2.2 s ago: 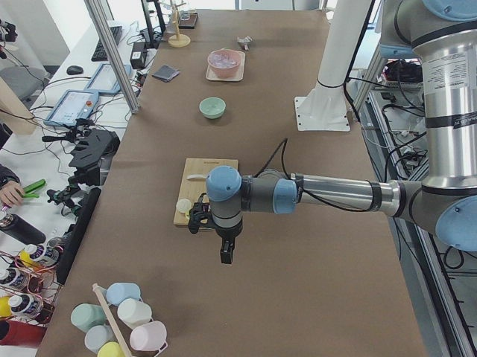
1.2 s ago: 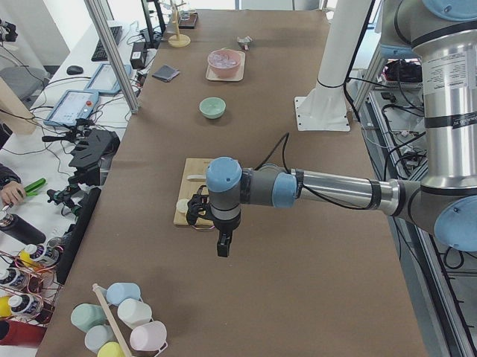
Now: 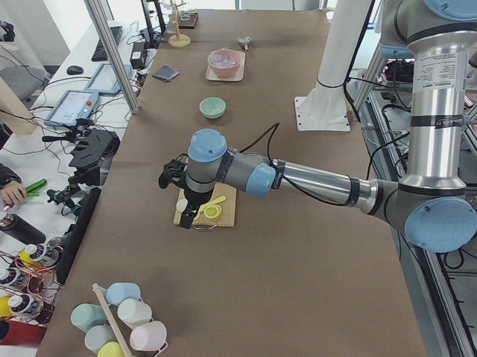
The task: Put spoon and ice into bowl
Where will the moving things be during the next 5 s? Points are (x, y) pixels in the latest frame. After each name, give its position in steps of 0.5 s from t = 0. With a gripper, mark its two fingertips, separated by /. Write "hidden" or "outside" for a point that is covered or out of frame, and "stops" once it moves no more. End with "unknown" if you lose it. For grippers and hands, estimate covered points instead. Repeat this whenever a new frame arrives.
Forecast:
robot's left gripper: (188, 226)/(200, 204) (180, 211)/(194, 190) (187, 186)/(199, 167) (190, 175)/(196, 156) (192, 176)/(196, 159) (198, 176)/(199, 166) (198, 179)/(199, 172) (197, 180)/(198, 173) (197, 180)/(198, 174) (197, 180)/(198, 176) (197, 174)/(197, 171)
robot's right gripper: outside (235, 0)/outside (228, 19)/(226, 13) (224, 41)/(225, 34) (223, 49)/(225, 41) stops

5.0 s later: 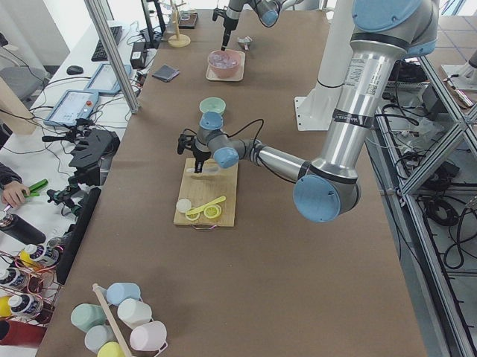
white spoon: (203, 170) (203, 145) (204, 123) (207, 110) (208, 111) (209, 112) hidden hidden hidden hidden hidden
robot's left gripper: (196, 172)/(197, 170) (194, 149)/(193, 146) (200, 124)/(199, 121) (201, 111)/(200, 108) (206, 112)/(205, 108) (212, 106)/(210, 92) (207, 129)/(210, 114) (204, 144)/(209, 128) stops
robot's right gripper: (224, 50)/(226, 42) (224, 50)/(226, 42) (224, 53)/(227, 45) (225, 55)/(227, 47) (225, 57)/(227, 48) (225, 58)/(227, 50) (225, 62)/(227, 53) (225, 63)/(227, 54) (227, 63)/(227, 59) stops

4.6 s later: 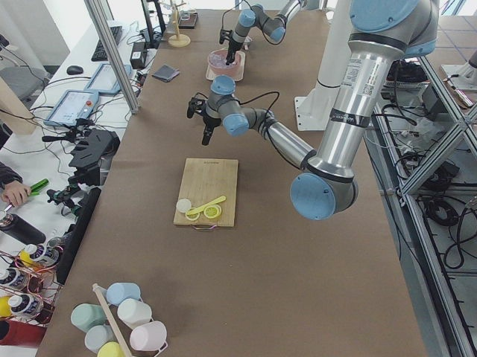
clear ice cube: (227, 62) (227, 62) (227, 62) (227, 62) (223, 67) (219, 73) (217, 84) (217, 98) (216, 102) (215, 106) (215, 109)
robot's left gripper: (204, 144)/(209, 129) (204, 144)/(209, 129) (204, 143)/(209, 128) (199, 145)/(205, 129) (178, 161)/(189, 146) (166, 202)/(178, 182) (174, 238)/(184, 215) (185, 251)/(193, 225) (188, 253)/(196, 228) (193, 256)/(200, 230) (203, 261)/(209, 235)
robot's right gripper: (228, 64)/(229, 59) (229, 64)/(229, 60) (229, 64)/(229, 61) (228, 62)/(229, 59) (223, 62)/(223, 59) (218, 69)/(219, 67) (217, 84)/(218, 81) (218, 99)/(218, 96) (219, 106)/(220, 103) (219, 108)/(222, 98) (213, 91)/(217, 81)

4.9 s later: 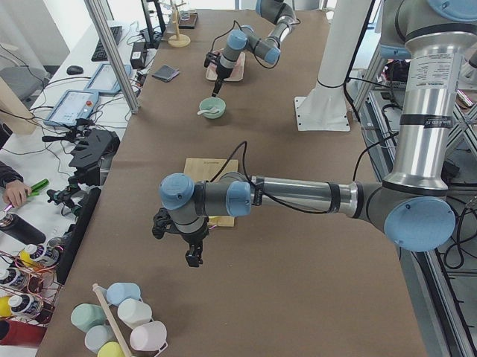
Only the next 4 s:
robot's left gripper: (200, 261)/(206, 235) (217, 257)/(222, 231) (217, 259)/(222, 231) stops
robot's right gripper: (214, 96)/(218, 85) (209, 64)/(211, 55) (215, 26)/(213, 18) (233, 3)/outside (253, 2)/outside stops

